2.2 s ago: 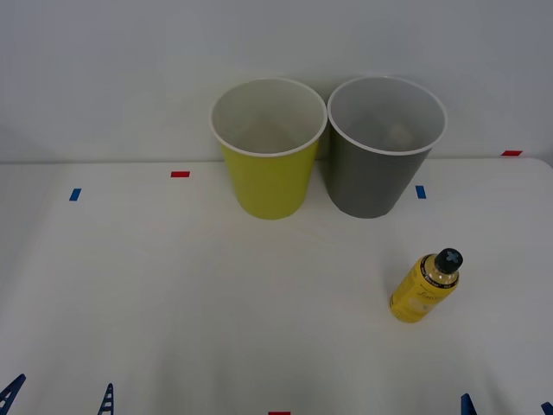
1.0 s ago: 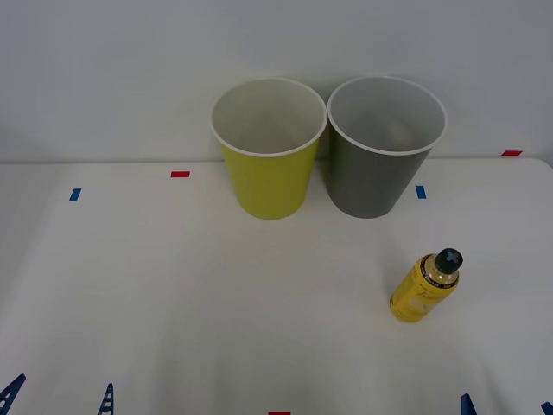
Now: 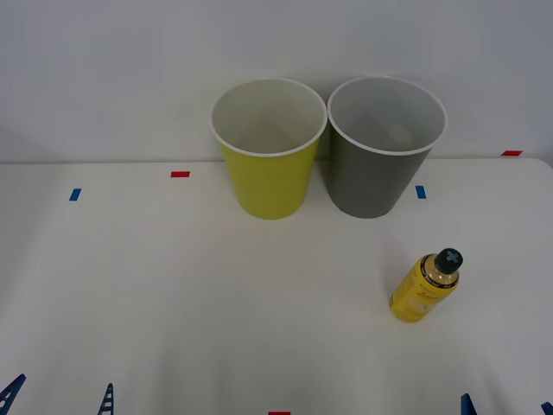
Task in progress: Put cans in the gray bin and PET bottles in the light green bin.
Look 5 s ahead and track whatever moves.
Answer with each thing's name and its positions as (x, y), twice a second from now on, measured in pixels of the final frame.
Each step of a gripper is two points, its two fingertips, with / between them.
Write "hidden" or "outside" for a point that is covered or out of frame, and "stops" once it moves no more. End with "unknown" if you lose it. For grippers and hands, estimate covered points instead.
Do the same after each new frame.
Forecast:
robot's right gripper: (470, 399)/(543, 405) (465, 395)/(537, 402) (459, 379)/(536, 381) (458, 384)/(535, 384) (446, 365)/(519, 360) (424, 350)/(491, 340) (414, 326)/(478, 315) (404, 302)/(465, 293) (399, 276)/(458, 267) (397, 272)/(455, 263) (421, 267)/(433, 266)

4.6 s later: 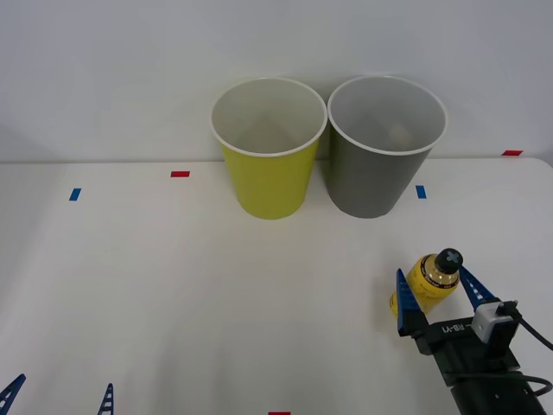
yellow PET bottle with black cap: (425, 287) (432, 289) (426, 268) (413, 240) (371, 177) (345, 128) (318, 79) (297, 39) (280, 23) (266, 31) (259, 43)
robot's right gripper: (402, 270)/(451, 263) (423, 268)/(432, 267) (419, 256)/(428, 255) (402, 221)/(410, 220) (356, 157)/(365, 156) (343, 113)/(352, 114) (316, 29)/(326, 30) outside outside outside (232, 1)/outside

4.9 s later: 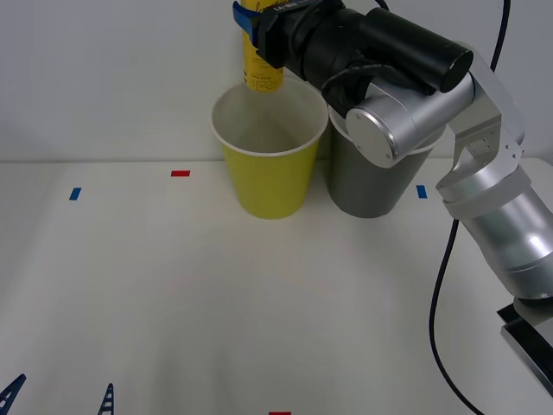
yellow PET bottle with black cap: (262, 32) (244, 115) (253, 129) (264, 138) (273, 145) stops
robot's right gripper: outside (214, 5)/outside outside (375, 22)/(449, 6) (493, 98)/outside (519, 129)/outside (530, 145)/outside (526, 246)/outside (528, 307)/outside (516, 375)/outside (514, 387)/outside

